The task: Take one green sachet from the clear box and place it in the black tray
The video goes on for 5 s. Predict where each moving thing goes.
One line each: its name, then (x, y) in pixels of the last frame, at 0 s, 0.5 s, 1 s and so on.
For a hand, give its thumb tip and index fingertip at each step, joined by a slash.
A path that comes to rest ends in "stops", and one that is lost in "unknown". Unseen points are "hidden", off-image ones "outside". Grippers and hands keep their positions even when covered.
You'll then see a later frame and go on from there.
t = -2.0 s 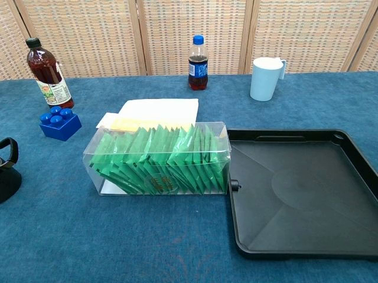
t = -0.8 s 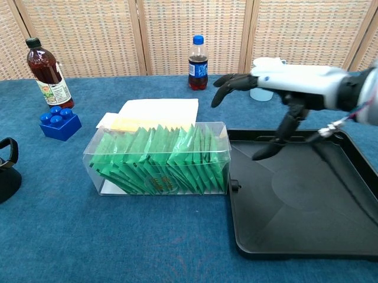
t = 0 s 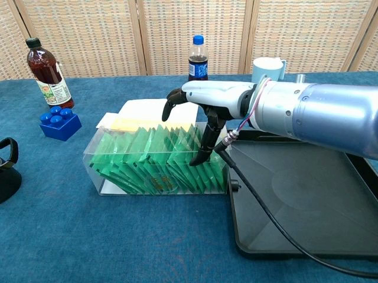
green sachet: (216, 159) (216, 158) (212, 155) (210, 153) stops
clear box with hinged lid: (158, 159) (157, 158) (155, 157) (153, 143) (152, 135) (153, 136) (154, 141) stops
five-fingered robot hand: (190, 164)/(164, 120) (187, 160)/(162, 121) (181, 139)/(164, 115) (184, 102)/(172, 93) (193, 83)/(185, 91) (192, 85)/(184, 95) (175, 108)/(155, 84) (173, 129)/(153, 98) (192, 140)/(175, 116) (206, 148)/(188, 128) (206, 149)/(190, 132)

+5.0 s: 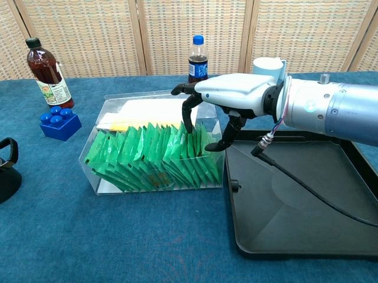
green sachet: (209, 154) (209, 154) (209, 154) (209, 154) (210, 154) (210, 154) (209, 154) (208, 138) (226, 99) (287, 100) (333, 148)
five-fingered robot hand: (206, 149)/(190, 132) (204, 149)/(190, 133) (207, 142)/(196, 132) (207, 141)/(200, 134) (207, 139)/(203, 136) (206, 137)/(204, 136) (204, 137)/(203, 135) (204, 119)/(203, 117) (232, 76)/(229, 73) (297, 77)/(295, 74) (357, 110)/(348, 100)

